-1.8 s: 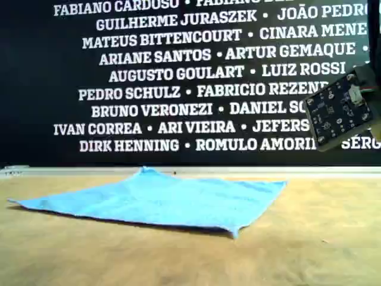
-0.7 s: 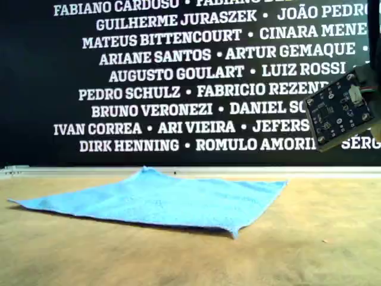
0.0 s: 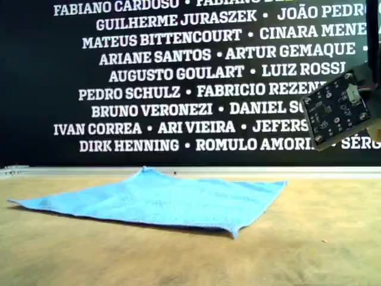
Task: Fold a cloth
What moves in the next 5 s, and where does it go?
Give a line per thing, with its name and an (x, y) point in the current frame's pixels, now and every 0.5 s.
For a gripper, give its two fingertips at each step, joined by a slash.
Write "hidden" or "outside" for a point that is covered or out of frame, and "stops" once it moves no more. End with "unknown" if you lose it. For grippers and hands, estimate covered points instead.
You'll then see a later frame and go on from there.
left gripper: outside outside outside outside outside outside (2, 215)/(24, 189) (20, 210)/(39, 184) (29, 206)/(45, 187) (30, 206)/(41, 195) (29, 207)/(35, 199)
right gripper: outside outside outside (305, 123)/(297, 99) (290, 147)/(281, 123) (264, 187)/(255, 164) (238, 227)/(229, 204) (226, 231)/(218, 206) (223, 229)/(217, 205) (223, 228)/(218, 210) (224, 229)/(222, 222)

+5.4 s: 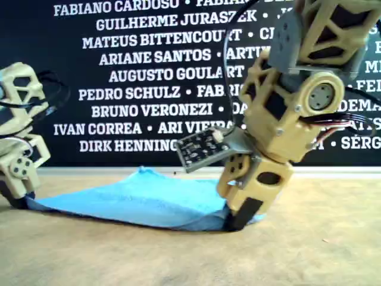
blue cloth: (165, 202) (158, 203) (153, 203) (160, 197) (174, 187) (180, 182) (181, 187) (180, 188) (179, 189) stops
left gripper: (25, 207)/(31, 200) (9, 218)/(15, 210) (1, 218)/(5, 210) (20, 198)/(27, 191) (75, 175)/(79, 171) (86, 164)/(90, 161) (97, 174)/(101, 171) (101, 179)/(107, 173) (99, 177)/(110, 158) (91, 160)/(103, 136) (82, 143)/(97, 115)
right gripper: (228, 229)/(226, 222) (269, 224)/(266, 216) (272, 205)/(270, 197) (267, 177)/(264, 171) (268, 162)/(266, 158) (272, 166)/(269, 162) (272, 176)/(270, 172) (272, 179)/(268, 174) (277, 172)/(270, 162) (297, 143)/(290, 131) (316, 114)/(310, 99)

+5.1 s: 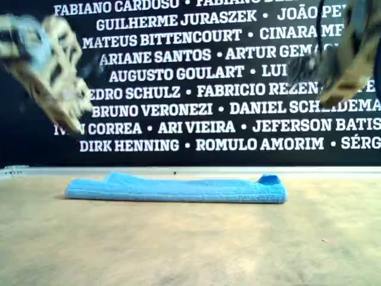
left gripper: (80, 140)/(95, 111) (14, 42)/(23, 18) outside outside outside outside outside outside outside (68, 199)/(82, 169) (84, 198)/(96, 169)
right gripper: (320, 108)/(314, 93) (335, 61)/(328, 39) (345, 54)/(337, 30) (354, 57)/(344, 31) (358, 91)/(348, 63) (361, 138)/(351, 131) (349, 134)/(339, 124) (311, 159)/(302, 126) (290, 189)/(283, 159) (274, 204)/(269, 178) (271, 201)/(266, 176)

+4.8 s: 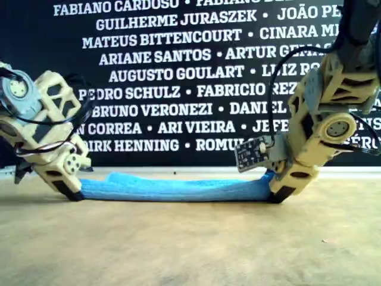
blue cloth: (177, 189) (180, 189) (180, 189) (179, 190) (175, 187) (168, 182) (149, 206) (143, 209) stops
left gripper: (80, 199)/(93, 170) (90, 197)/(102, 168) (92, 197)/(100, 180) (91, 197)/(96, 189) (78, 191)/(83, 184) (58, 182)/(64, 174) (20, 214)/(27, 206) (7, 217)/(29, 191) outside outside outside
right gripper: (271, 201)/(266, 176) (271, 201)/(266, 176) (271, 201)/(266, 185) (271, 200)/(267, 192) (272, 195)/(269, 188) (275, 185)/(273, 179) (285, 220)/(282, 212) (297, 207)/(291, 189) (304, 183)/(296, 155) (313, 184)/(304, 154) (308, 213)/(298, 183)

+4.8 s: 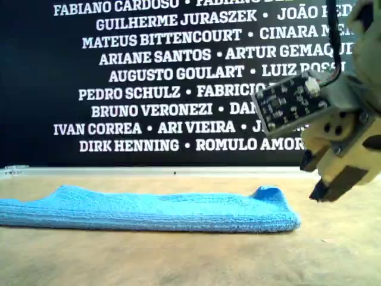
blue cloth: (143, 212) (143, 212) (143, 212) (142, 212) (142, 212) (136, 202) (98, 197) (73, 199) (67, 203) stops
right gripper: (314, 198)/(304, 168) (301, 235)/(289, 205) (271, 233)/(257, 202) (266, 229)/(255, 204) (265, 228)/(260, 214) (221, 175)/(218, 168) (112, 153)/(106, 148) (39, 167)/(35, 163) (32, 180)/(28, 172) (74, 170)/(63, 145) (146, 168)/(137, 146)

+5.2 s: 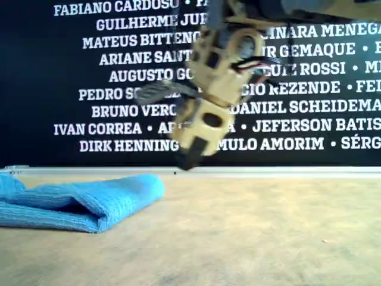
right gripper: (183, 169)/(177, 154) (268, 95)/(262, 80) (348, 35)/(342, 25) outside outside outside outside outside outside outside outside

